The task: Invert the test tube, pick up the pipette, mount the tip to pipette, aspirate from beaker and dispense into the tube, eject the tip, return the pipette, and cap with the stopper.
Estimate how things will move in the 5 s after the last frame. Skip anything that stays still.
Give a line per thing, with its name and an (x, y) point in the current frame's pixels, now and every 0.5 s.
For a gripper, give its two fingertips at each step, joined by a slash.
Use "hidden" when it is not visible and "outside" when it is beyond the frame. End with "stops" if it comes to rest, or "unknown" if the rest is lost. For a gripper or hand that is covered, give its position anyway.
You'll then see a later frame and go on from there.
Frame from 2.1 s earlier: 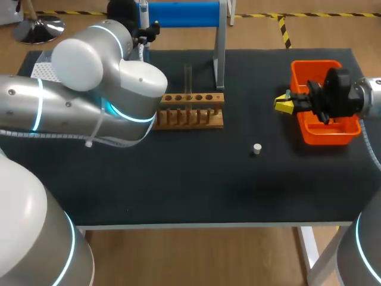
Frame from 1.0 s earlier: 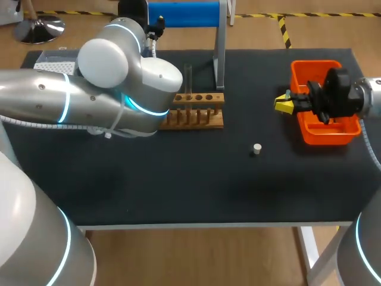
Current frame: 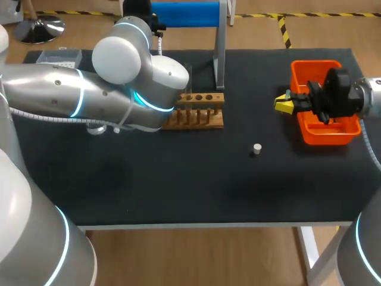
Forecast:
white and blue pipette: hidden hidden hidden hidden hidden (137, 14) (137, 12) (140, 11) (151, 14) (175, 18) (192, 22)
robot's left gripper: (140, 15)/(152, 15) (140, 15)/(151, 16) (139, 15)/(150, 15) (139, 12)/(147, 13) outside/(150, 0) outside outside outside outside/(161, 1) outside/(182, 2) outside/(205, 6)

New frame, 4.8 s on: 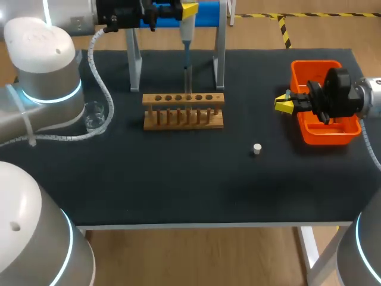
white and blue pipette: (188, 21) (198, 24) (207, 27) (208, 28) (208, 29) (208, 29) (208, 29) (208, 29) (207, 29) stops
translucent blue pipette tip: (286, 101) (286, 101) (286, 101) (286, 101) (286, 101) (286, 101) (285, 101) (267, 102) (256, 103) (253, 103) (250, 104)
robot's left gripper: outside/(198, 5) (209, 2)/(212, 9) (216, 4)/(219, 10) (217, 5)/(220, 11) (217, 5)/(220, 11) (217, 5)/(220, 11) (217, 5)/(220, 11) (217, 5)/(220, 11) (217, 6)/(219, 13) (216, 8)/(219, 14) (215, 10)/(218, 16)
robot's right gripper: (274, 105)/(273, 103) (274, 105)/(273, 103) (274, 105)/(273, 103) (274, 105)/(273, 103) (274, 105)/(273, 103) (274, 105)/(273, 103) (273, 105)/(273, 103) (254, 107)/(254, 105) (244, 108)/(243, 107) (242, 108)/(241, 107) (240, 109)/(239, 107)

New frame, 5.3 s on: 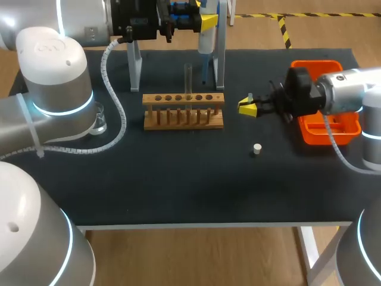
translucent blue pipette tip: (249, 104) (234, 104) (224, 102) (216, 101) (209, 101) (206, 100) (204, 97) (204, 94) stops
robot's right gripper: (237, 109)/(236, 107) (222, 109)/(221, 108) (210, 109)/(209, 107) (202, 107)/(201, 105) (196, 106)/(196, 105) (194, 104)/(194, 102) (192, 100)/(191, 98) (192, 96)/(192, 95) stops

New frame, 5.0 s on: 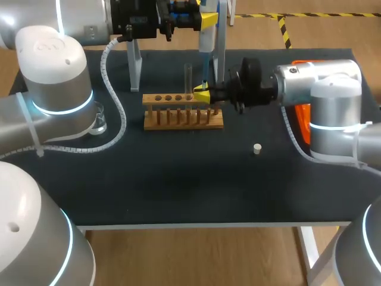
white and blue pipette: (207, 32) (207, 32) (207, 32) (207, 29) (207, 28) (207, 32) (207, 33) (207, 33) (207, 33) (198, 33) (152, 36)
translucent blue pipette tip: (204, 91) (204, 91) (204, 91) (203, 88) (203, 86) (202, 89) (202, 90) (202, 90) (202, 90) (194, 90) (153, 93)
robot's left gripper: (215, 9)/(218, 15) (215, 9)/(218, 16) (215, 9)/(217, 16) (215, 6)/(218, 13) (216, 2)/(218, 9) (215, 10)/(218, 16) (215, 10)/(217, 16) (215, 10)/(217, 16) (215, 10)/(217, 16) (209, 7)/(212, 13) (158, 14)/(162, 20)
robot's right gripper: (192, 95)/(191, 93) (192, 96)/(191, 95) (192, 94)/(192, 93) (191, 90)/(191, 88) (191, 85)/(191, 83) (196, 101)/(194, 87) (220, 116)/(216, 91) (229, 117)/(225, 92) stops

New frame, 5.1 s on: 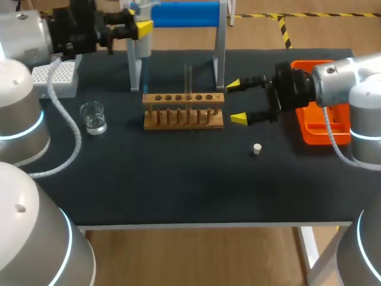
white and blue pipette: (143, 37) (98, 43) (79, 44) (75, 42) stops
translucent blue pipette tip: (145, 93) (107, 99) (91, 99) (89, 95) stops
robot's left gripper: (147, 16)/(151, 22) (100, 25)/(104, 31) (76, 26)/(80, 32) stops
robot's right gripper: (229, 117)/(225, 92) (229, 117)/(225, 92) (229, 117)/(225, 92) (229, 117)/(225, 92) (229, 117)/(225, 92) (229, 117)/(225, 92) (200, 119)/(199, 91) (164, 124)/(168, 97) (143, 128)/(153, 102) (133, 131)/(143, 105) (131, 132)/(142, 107)

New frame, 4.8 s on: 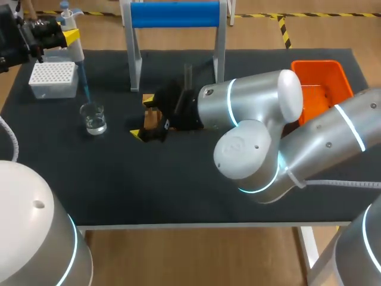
white and blue pipette: (74, 42) (74, 42) (75, 48) (76, 54) (77, 60) (78, 67) (79, 70) stops
translucent blue pipette tip: (88, 95) (88, 95) (89, 100) (90, 104) (92, 108) (93, 113) (93, 115) stops
robot's left gripper: (75, 25)/(78, 30) (75, 25)/(78, 30) (74, 30)/(78, 36) (77, 38)/(80, 44) (79, 45)/(82, 50) (79, 52)/(82, 57) (80, 56)/(83, 61) stops
robot's right gripper: (131, 132)/(142, 106) (131, 132)/(142, 107) (131, 132)/(142, 107) (131, 132)/(142, 107) (131, 132)/(142, 107) (131, 132)/(142, 107) (131, 132)/(142, 107) (131, 132)/(142, 107) (129, 134)/(139, 108) (129, 104)/(136, 74) (129, 67)/(132, 39)

